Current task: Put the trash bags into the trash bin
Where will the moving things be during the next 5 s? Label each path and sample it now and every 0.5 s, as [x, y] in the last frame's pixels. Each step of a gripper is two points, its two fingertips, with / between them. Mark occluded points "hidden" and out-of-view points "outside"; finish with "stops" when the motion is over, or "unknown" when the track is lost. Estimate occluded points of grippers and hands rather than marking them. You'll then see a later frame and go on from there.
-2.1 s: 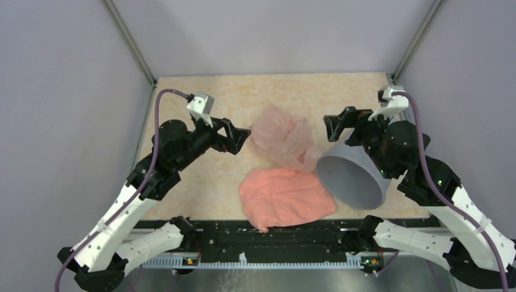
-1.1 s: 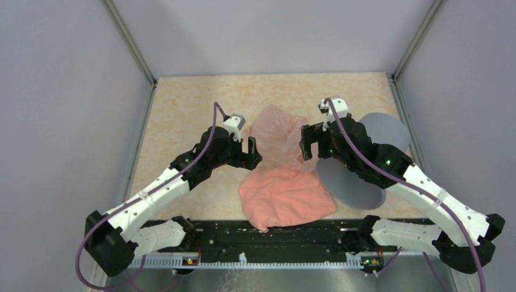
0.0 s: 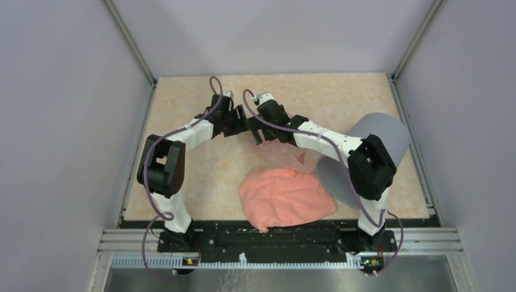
translucent pink trash bag: [283, 138] [285, 140] [281, 135] [276, 126] [276, 125] [277, 126] [282, 120] [283, 119] [281, 121] [277, 128] [264, 144]
robot's left gripper: [239, 132]/[251, 128] [247, 135]/[252, 133] [245, 132]/[245, 132] [237, 128]/[244, 126] [221, 118]/[237, 122] [233, 127]/[248, 143] [239, 130]/[252, 148] [242, 125]/[258, 141] [254, 133]/[257, 136] [263, 144]/[263, 144] [246, 120]/[246, 120]
robot's right gripper: [258, 136]/[277, 128] [255, 138]/[271, 133] [268, 131]/[268, 131] [270, 93]/[270, 93] [268, 92]/[268, 92] [271, 97]/[271, 97] [277, 86]/[277, 86] [279, 82]/[280, 82] [287, 71]/[287, 71] [275, 92]/[275, 92] [257, 103]/[275, 100]

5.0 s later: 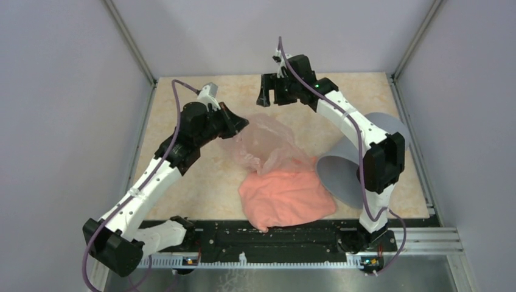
translucent pink trash bag: [264, 144] [228, 145] [220, 144] [220, 144] [220, 144] [221, 130] [252, 34] [249, 41] [244, 56] [243, 68] [271, 131]
robot's left gripper: [247, 121]/[247, 121] [214, 113]/[214, 113] [212, 120]/[212, 120] [215, 122]/[215, 122] [216, 122]/[216, 122] [217, 122]/[217, 122] [207, 30]/[207, 30] [229, 136]/[229, 136] [217, 88]/[217, 88] [220, 69]/[220, 69] [224, 131]/[224, 131]
robot's right gripper: [258, 103]/[275, 100] [271, 109]/[290, 105] [265, 128]/[279, 126] [258, 134]/[269, 133] [256, 141]/[267, 139] [261, 143]/[261, 143] [289, 27]/[289, 27] [274, 152]/[274, 152] [285, 59]/[285, 59] [276, 68]/[276, 68] [275, 139]/[275, 139]

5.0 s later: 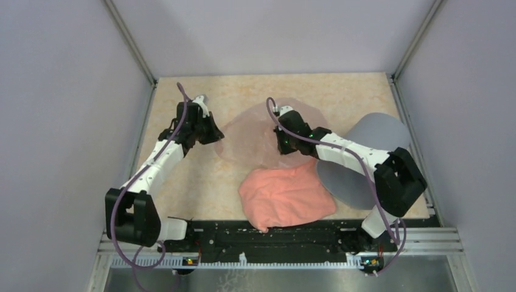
translucent pink trash bag: [272, 135] [241, 111] [218, 101] [215, 109] [214, 111] [214, 111] [213, 111] [213, 103] stops
salmon pink cloth: [286, 196] [286, 196] [286, 196] [286, 196] [286, 196] [281, 188] [276, 160] [279, 122] [282, 111] stops
grey trash bin: [364, 161] [364, 161] [364, 161] [364, 161] [364, 161] [364, 161] [364, 161] [374, 159] [390, 158] [402, 159] [408, 160]
robot's left gripper: [223, 134]/[223, 134] [193, 79]/[193, 79] [198, 101]/[198, 101] [194, 118]/[194, 118] [195, 121]/[195, 121] [196, 120]/[196, 120] [196, 121]/[196, 121] [200, 123]/[200, 123] [205, 125]/[205, 125] [207, 125]/[207, 125] [209, 126]/[209, 126]
robot's right gripper: [278, 145]/[278, 145] [274, 72]/[274, 72] [259, 113]/[271, 108] [264, 151]/[281, 142] [265, 185]/[284, 173] [268, 202]/[288, 191] [256, 164]/[276, 159] [263, 107]/[283, 107] [259, 101]/[281, 97] [283, 111]/[310, 110] [338, 139]/[364, 148]

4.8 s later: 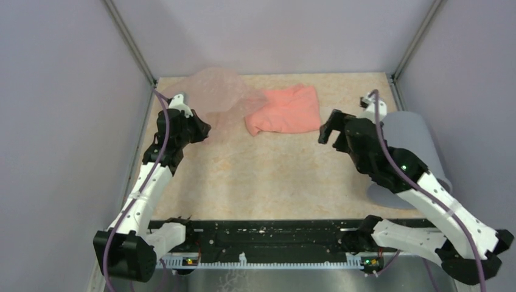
grey trash bin: [407, 160] [410, 160] [410, 161] [407, 158] [399, 157] [394, 137] [390, 113] [352, 117] [327, 127] [319, 140] [309, 138]
robot's right gripper: [323, 127]/[349, 133] [361, 161]/[387, 173] [369, 167]/[394, 183] [362, 161]/[383, 179] [361, 156]/[373, 166] [368, 145]/[369, 145] [352, 118]/[353, 119] [324, 123]/[325, 123] [306, 139]/[307, 139] [303, 158]/[304, 157] [289, 161]/[289, 160]

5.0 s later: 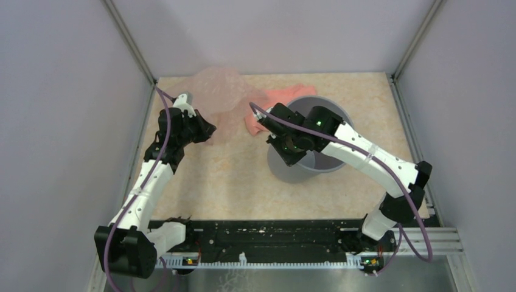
translucent pink trash bag: [214, 101] [214, 101] [215, 100] [226, 97] [239, 89] [252, 81] [283, 71] [302, 94] [309, 113] [306, 116] [304, 116]
grey trash bin: [309, 138] [294, 141] stops
robot's left gripper: [214, 127]/[214, 127] [214, 127]/[214, 127] [213, 123]/[213, 123] [220, 86]/[220, 86] [256, 40]/[256, 40] [280, 24]/[280, 24] [317, 29]/[317, 29] [351, 44]/[351, 44] [345, 54]/[345, 54] [329, 53]/[329, 53] [327, 52]/[327, 52]
robot's right gripper: [287, 161]/[288, 160] [268, 164]/[273, 158] [259, 167]/[274, 151] [258, 117]/[282, 99] [290, 81]/[316, 76] [308, 70]/[330, 72] [315, 67]/[334, 71] [342, 63]/[364, 63] [333, 76]/[349, 73] [330, 91]/[347, 85] [326, 91]/[341, 74]

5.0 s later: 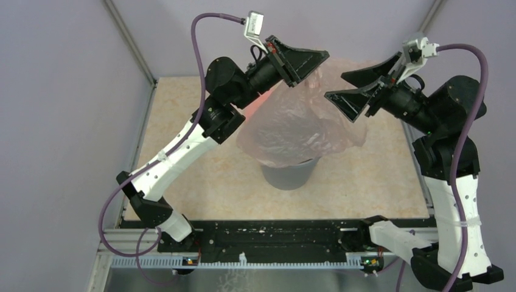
translucent pink trash bag: [304, 116] [305, 116] [307, 115] [309, 113] [313, 110] [320, 109] [313, 116] [303, 125] [297, 128] [293, 129] [287, 130]
robot's left gripper: [327, 51]/[327, 51] [333, 56]/[333, 56] [318, 69]/[329, 76] [270, 95]/[279, 103] [256, 124]/[260, 126] [280, 131]/[282, 132] [277, 128]/[282, 130] [266, 130]/[271, 132] [259, 135]/[265, 138] [255, 132]/[265, 136] [247, 129]/[259, 132]
robot's right gripper: [326, 90]/[341, 73] [309, 84]/[315, 78] [322, 70]/[322, 70] [324, 68]/[324, 68] [326, 67]/[326, 67] [316, 70]/[316, 70] [297, 82]/[298, 82] [282, 98]/[282, 98] [264, 112]/[277, 104] [263, 114]/[278, 104] [263, 126]/[274, 116]

